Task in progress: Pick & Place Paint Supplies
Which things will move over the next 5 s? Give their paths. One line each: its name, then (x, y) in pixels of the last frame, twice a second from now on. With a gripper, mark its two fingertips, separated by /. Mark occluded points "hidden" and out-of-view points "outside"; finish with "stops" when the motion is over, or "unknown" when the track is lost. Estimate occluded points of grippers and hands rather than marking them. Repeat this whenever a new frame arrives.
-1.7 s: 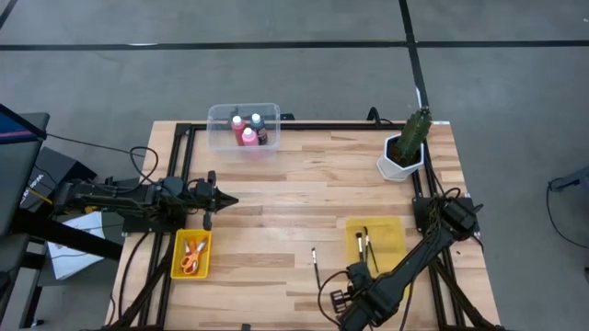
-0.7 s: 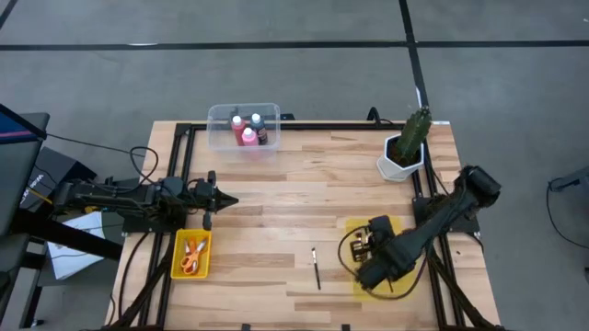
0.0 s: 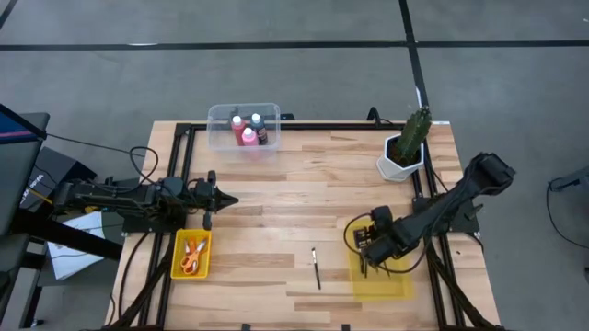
robot's right gripper: (372, 230)/(372, 230) (372, 230)/(372, 230) (372, 229)/(372, 229) (370, 230)/(372, 230) (380, 232)/(381, 232) (410, 266)/(411, 266) (421, 283)/(421, 283) (416, 289)/(416, 289) (422, 279)/(422, 279) (392, 264)/(392, 264) (336, 230)/(336, 230)

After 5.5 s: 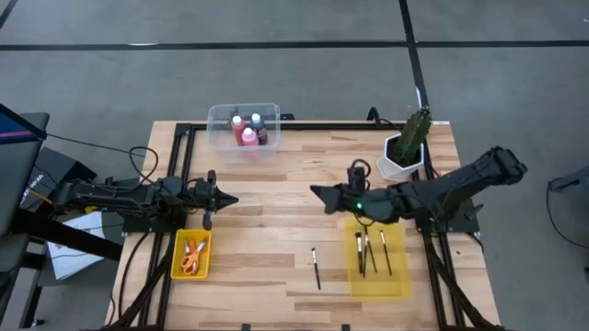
robot's right gripper: (312, 188)/(312, 188) (293, 187)/(293, 187) (292, 232)/(292, 232) (297, 249)/(297, 249) (310, 250)/(310, 250) (311, 248)/(311, 248) (313, 254)/(316, 253) (309, 252)/(314, 251) stops

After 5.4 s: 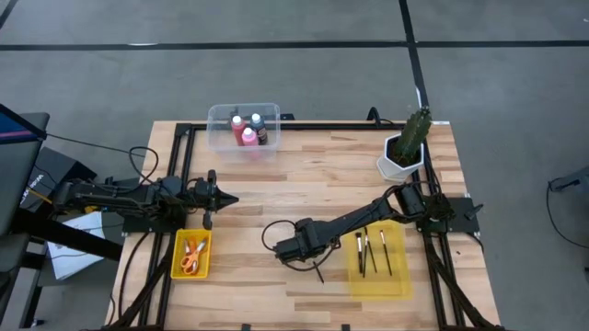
black paintbrush: (315, 263) (313, 265) (313, 263) (325, 251) hidden hidden hidden hidden hidden hidden hidden
robot's right gripper: (309, 250)/(309, 250) (308, 249)/(308, 249) (306, 246)/(306, 246) (318, 230)/(318, 230) (336, 221)/(336, 221) (374, 230)/(374, 230) (382, 240)/(382, 240) (381, 237)/(381, 237) (378, 234)/(378, 234) stops

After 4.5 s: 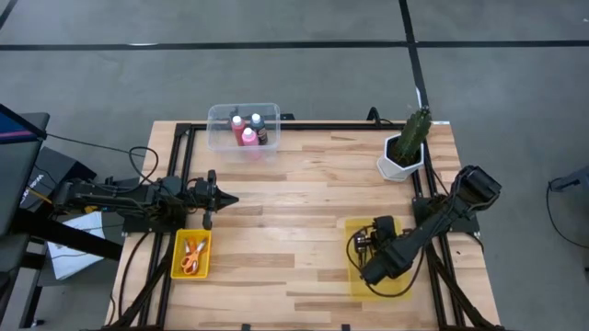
robot's right gripper: (376, 233)/(376, 233) (375, 232)/(375, 232) (375, 231)/(375, 231) (374, 231)/(374, 231) (371, 230)/(375, 230) (362, 225)/(366, 223) (337, 220)/(337, 220) (305, 221)/(305, 221) (309, 192)/(309, 192) (344, 199)/(344, 199) (359, 202)/(359, 202)

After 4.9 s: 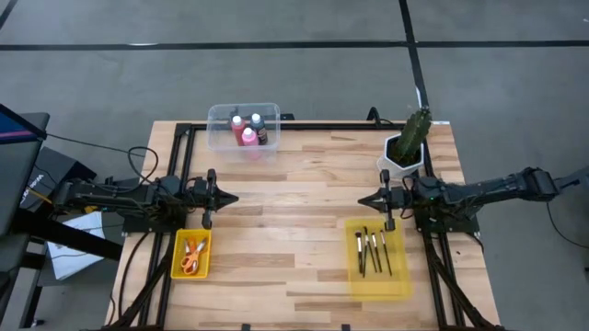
robot's left gripper: (239, 199)/(239, 199) (239, 199)/(239, 199) (239, 199)/(239, 199) (239, 199)/(239, 199) (236, 196)/(236, 196) (226, 190)/(226, 190) stops

